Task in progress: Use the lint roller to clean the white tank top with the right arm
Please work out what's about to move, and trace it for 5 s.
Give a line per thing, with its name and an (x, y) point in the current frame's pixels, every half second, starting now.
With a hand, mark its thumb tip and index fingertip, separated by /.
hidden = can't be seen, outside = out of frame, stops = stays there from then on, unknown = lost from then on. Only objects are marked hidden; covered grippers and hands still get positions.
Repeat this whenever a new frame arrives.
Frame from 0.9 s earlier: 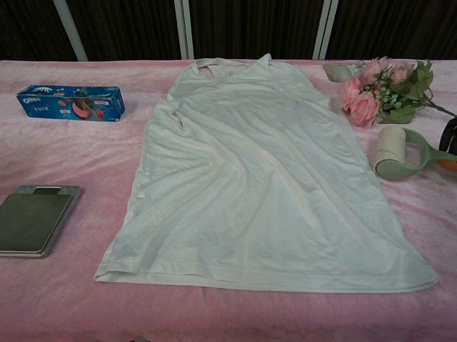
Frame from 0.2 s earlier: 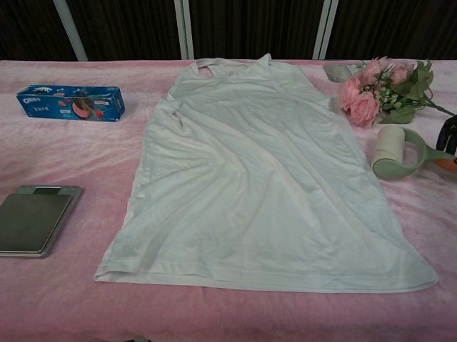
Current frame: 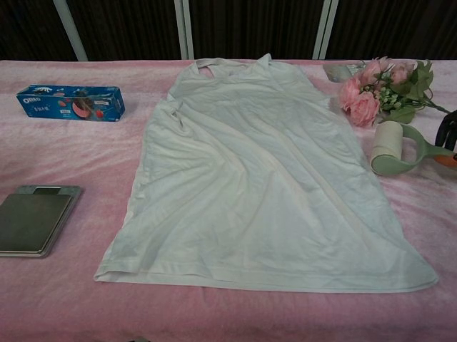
green lint roller: (421, 150) (421, 135) (401, 133) (380, 139) (355, 142) (322, 141) (306, 139) (308, 147) (343, 155) (367, 159) (314, 159)
right robot hand: (456, 155)/(439, 146) (456, 138)/(440, 129) (441, 128)/(418, 119) (409, 131)/(392, 125) (377, 136)/(364, 128) (339, 136)/(329, 127) (321, 134)/(313, 125) (323, 143)/(314, 133) (365, 152)/(353, 142) (391, 155)/(376, 145) (335, 155)/(322, 145)

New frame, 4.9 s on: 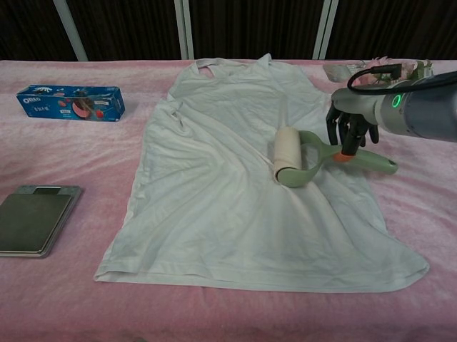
green lint roller: (326, 159) (265, 159) (267, 157) (313, 156) (369, 155) (347, 156) (291, 160) (268, 161) (311, 158) (357, 152) (389, 126)
right robot hand: (348, 155)/(334, 145) (282, 155)/(273, 145) (282, 152)/(274, 142) (332, 151)/(321, 141) (392, 148)/(376, 139) (367, 149)/(352, 140) (306, 153)/(295, 144) (282, 154)/(273, 145) (327, 150)/(316, 142) (375, 143)/(361, 136) (411, 115)/(394, 109)

